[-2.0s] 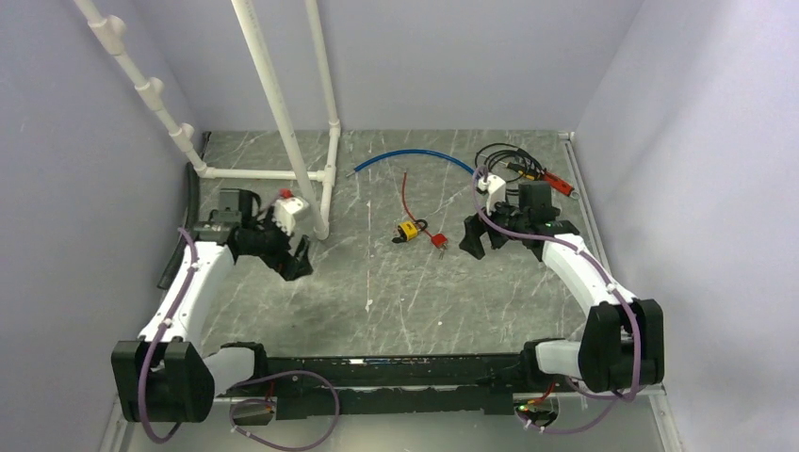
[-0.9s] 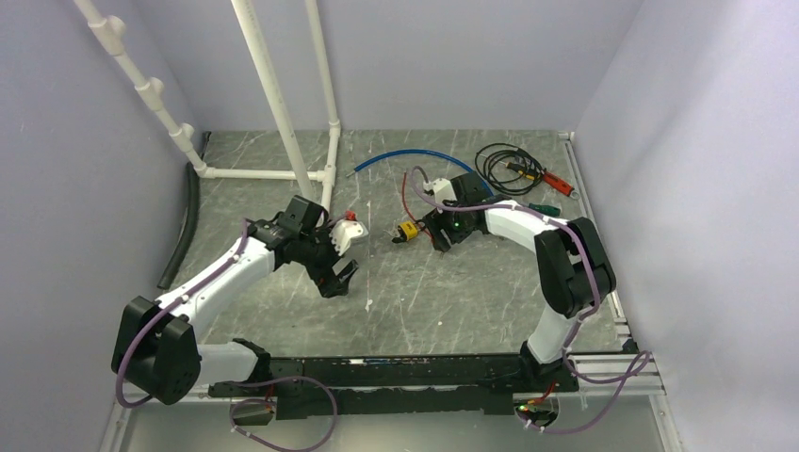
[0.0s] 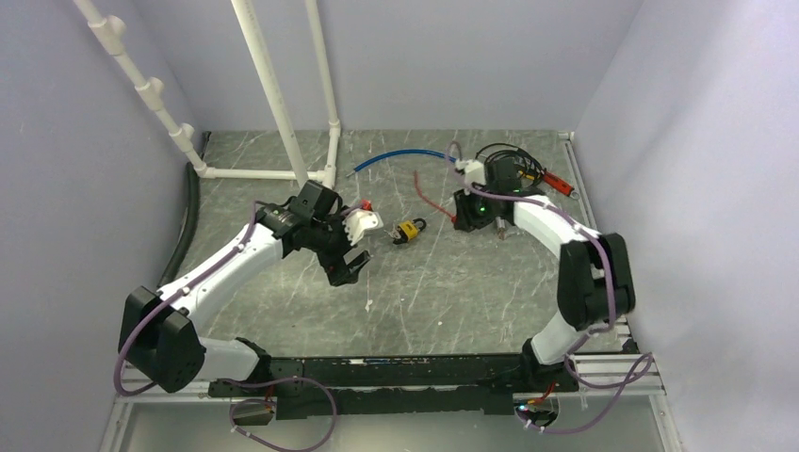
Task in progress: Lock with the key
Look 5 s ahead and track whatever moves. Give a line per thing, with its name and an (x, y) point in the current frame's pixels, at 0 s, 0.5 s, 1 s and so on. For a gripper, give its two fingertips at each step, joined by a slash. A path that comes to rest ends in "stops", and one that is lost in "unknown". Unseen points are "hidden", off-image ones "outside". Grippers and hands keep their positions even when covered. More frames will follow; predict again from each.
red cable padlock: (434, 204) (440, 188) (425, 222) (422, 244) (420, 246) (420, 251) (421, 256) (420, 257) (419, 257) (419, 247) (418, 238)
small silver keys: hidden (462, 236) (459, 259) (456, 277) (452, 270) (453, 269) (457, 273) hidden hidden hidden hidden
robot's left gripper: (345, 249)/(356, 280) (369, 223)/(376, 258) (390, 202)/(388, 239) (392, 228)/(391, 234) (392, 240)/(392, 240) (394, 252)/(394, 252) (397, 254)/(397, 254) (398, 255)/(398, 255) (397, 254)/(397, 254) (387, 235)/(388, 249) (372, 218)/(374, 239)
robot's right gripper: (456, 226)/(464, 222) (462, 214)/(468, 210) (453, 254)/(456, 250) (449, 271)/(450, 266) (453, 268)/(461, 245) (459, 264)/(463, 235) (449, 279)/(448, 257) (444, 277)/(443, 264) (444, 277)/(444, 269) (448, 266)/(448, 260) (450, 264)/(450, 259)

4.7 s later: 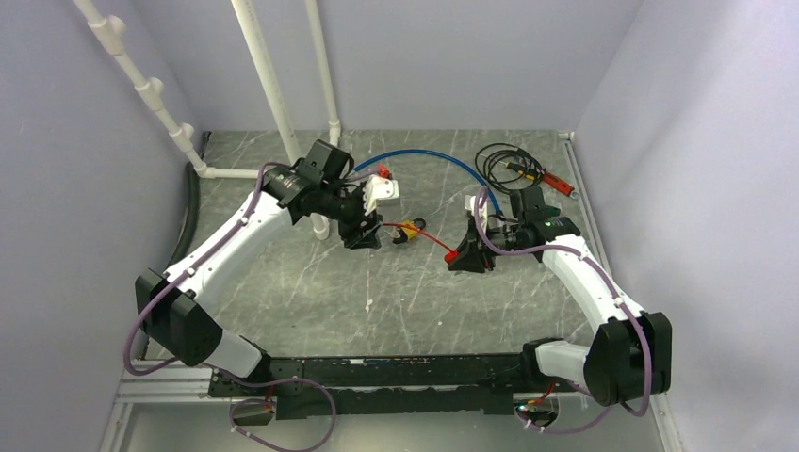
red cable padlock: (418, 240) (418, 237) (418, 238) (420, 234) (426, 220) (430, 207) (434, 195) (436, 189) (438, 190) stops
robot's left gripper: (378, 224)/(380, 246) (369, 214)/(371, 234) (371, 213)/(372, 232) (373, 221)/(374, 232) (387, 227)/(387, 227) (415, 191)/(415, 191) (429, 178)/(429, 178) (429, 188)/(429, 188) (430, 191)/(430, 191) stops
robot's right gripper: (449, 265)/(449, 260) (450, 266)/(451, 261) (451, 268)/(451, 262) (451, 270)/(452, 265) (445, 257)/(446, 251) (426, 230)/(428, 225) (419, 214)/(421, 209) stops

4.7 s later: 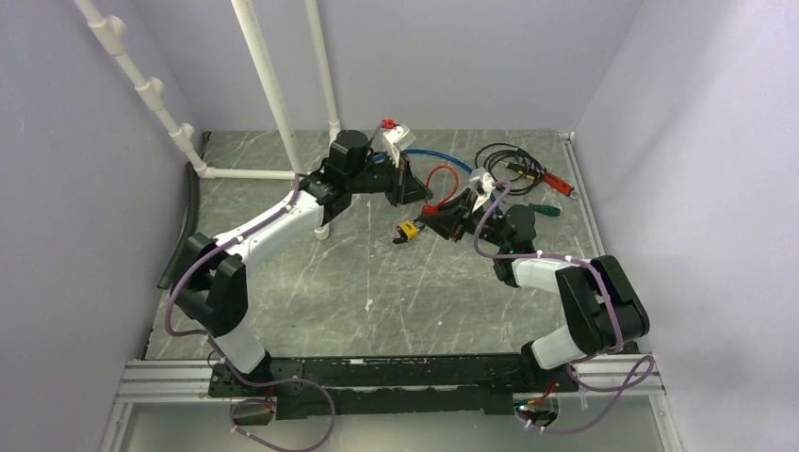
red cable padlock: (439, 191) (442, 195) (445, 198) (447, 199) (448, 200) (450, 194) (451, 188) (453, 185) (443, 195) (432, 205) (428, 208)
robot's left gripper: (432, 195)/(432, 195) (434, 201)/(434, 201) (436, 206)/(436, 206) (438, 208)/(438, 208) (439, 209)/(439, 209) (442, 204)/(442, 204) (422, 210)/(427, 215) (410, 191)/(421, 206) (422, 202)/(426, 214) (431, 214)/(432, 219) (432, 220)/(432, 220)
robot's right gripper: (419, 215)/(422, 211) (420, 217)/(422, 213) (423, 220)/(425, 216) (426, 222)/(428, 218) (426, 220)/(428, 216) (430, 215)/(431, 212) (436, 205)/(438, 202) (427, 213)/(429, 210) (415, 230)/(415, 225) stops

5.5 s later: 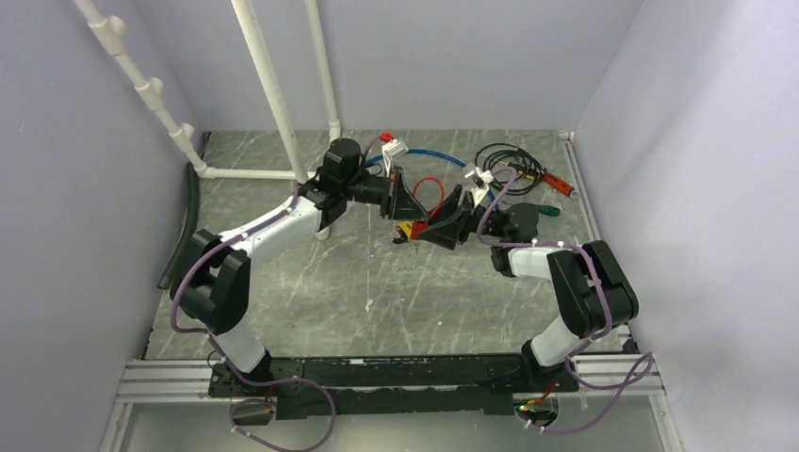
red cable padlock: (426, 210) (440, 195) (454, 179) (465, 169) (462, 172) (461, 169) (459, 169) (456, 174) (453, 179) (449, 184) (428, 200)
small silver keys: (416, 243) (426, 228) (436, 213) (443, 203) (439, 205) (439, 202) (439, 204) (438, 213) (439, 221) (438, 228) (420, 240)
robot's left gripper: (428, 217)/(428, 217) (428, 215)/(428, 215) (423, 200)/(430, 209) (428, 193)/(435, 201) (435, 198)/(440, 204) (439, 199)/(439, 199) (439, 201)/(439, 201) (438, 212)/(438, 212) (441, 222)/(441, 224) (419, 195)/(421, 213) (426, 197)/(425, 210)
robot's right gripper: (417, 233)/(416, 220) (414, 230)/(414, 227) (434, 204)/(435, 202) (444, 186)/(445, 186) (441, 187)/(442, 187) (440, 184)/(441, 185) (439, 187)/(439, 186) (437, 195)/(437, 193) (441, 190)/(441, 187) (445, 196)/(446, 192) (419, 226)/(419, 223)

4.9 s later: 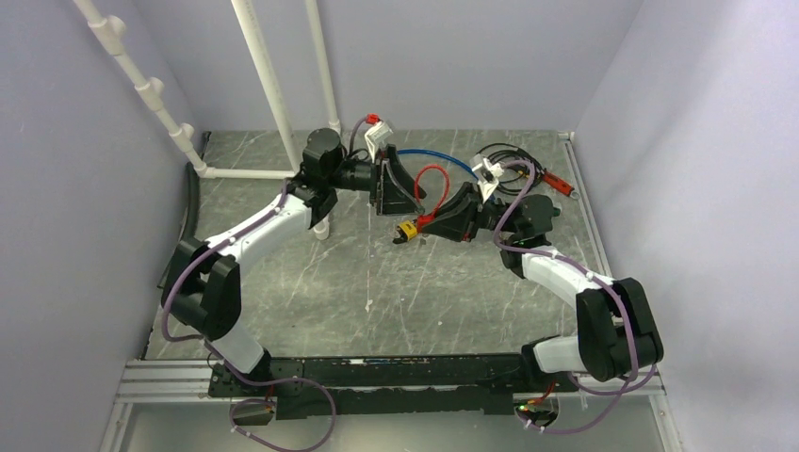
red cable padlock: (431, 199) (423, 202) (421, 201) (415, 189) (415, 186) (411, 174) (409, 185) (396, 215) (301, 232) (245, 251) (243, 267)
small silver keys: (422, 238) (418, 241) (417, 240) (416, 228) (416, 225) (412, 234) (418, 239) (422, 243) (372, 265) (318, 278) (277, 277)
robot's left gripper: (425, 195)/(424, 210) (432, 204)/(431, 211) (430, 207)/(430, 207) (426, 192)/(426, 192) (426, 189)/(426, 189) (424, 178)/(424, 178) (422, 173)/(422, 173) (412, 226)/(412, 226) (315, 241)/(315, 241) (241, 258)/(241, 258) (253, 270)/(253, 270)
robot's right gripper: (421, 225)/(421, 221) (413, 228)/(413, 224) (416, 227)/(416, 212) (415, 227)/(416, 213) (412, 221)/(413, 218) (412, 231)/(412, 230) (412, 239)/(412, 239) (427, 237)/(428, 237) (385, 270)/(385, 270) (306, 282)/(306, 282) (291, 283)/(292, 283)

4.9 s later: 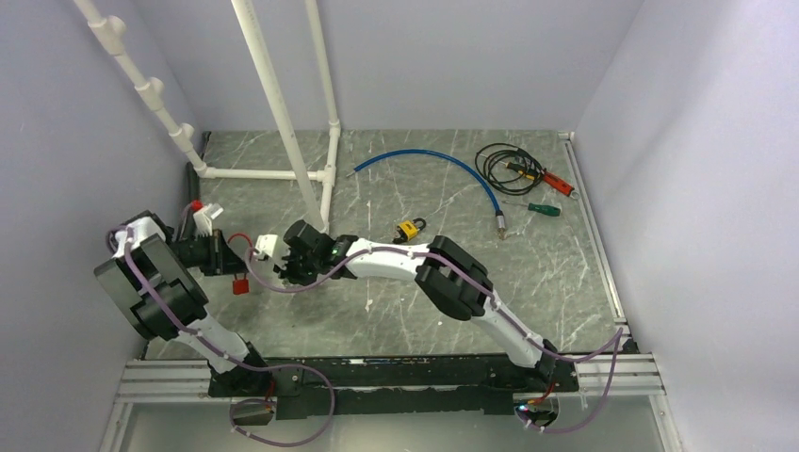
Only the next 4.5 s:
red cable padlock: (241, 266) (257, 275) (262, 276) stops
robot's left gripper: (250, 268)/(250, 268) (263, 272)/(267, 272) (244, 259)/(265, 258) (241, 241)/(264, 249) (310, 264)/(323, 294) (359, 264)/(365, 299) (359, 258)/(366, 293) (359, 259)/(366, 294) (360, 257)/(367, 292) (363, 250)/(370, 286)
robot's right gripper: (291, 283)/(291, 282) (289, 284)/(289, 280) (288, 292)/(293, 272) (320, 289)/(324, 252) (400, 248)/(415, 221) (408, 243)/(422, 221) (391, 235)/(404, 217) (396, 266)/(399, 250) (404, 236)/(417, 211) (401, 247)/(417, 225)

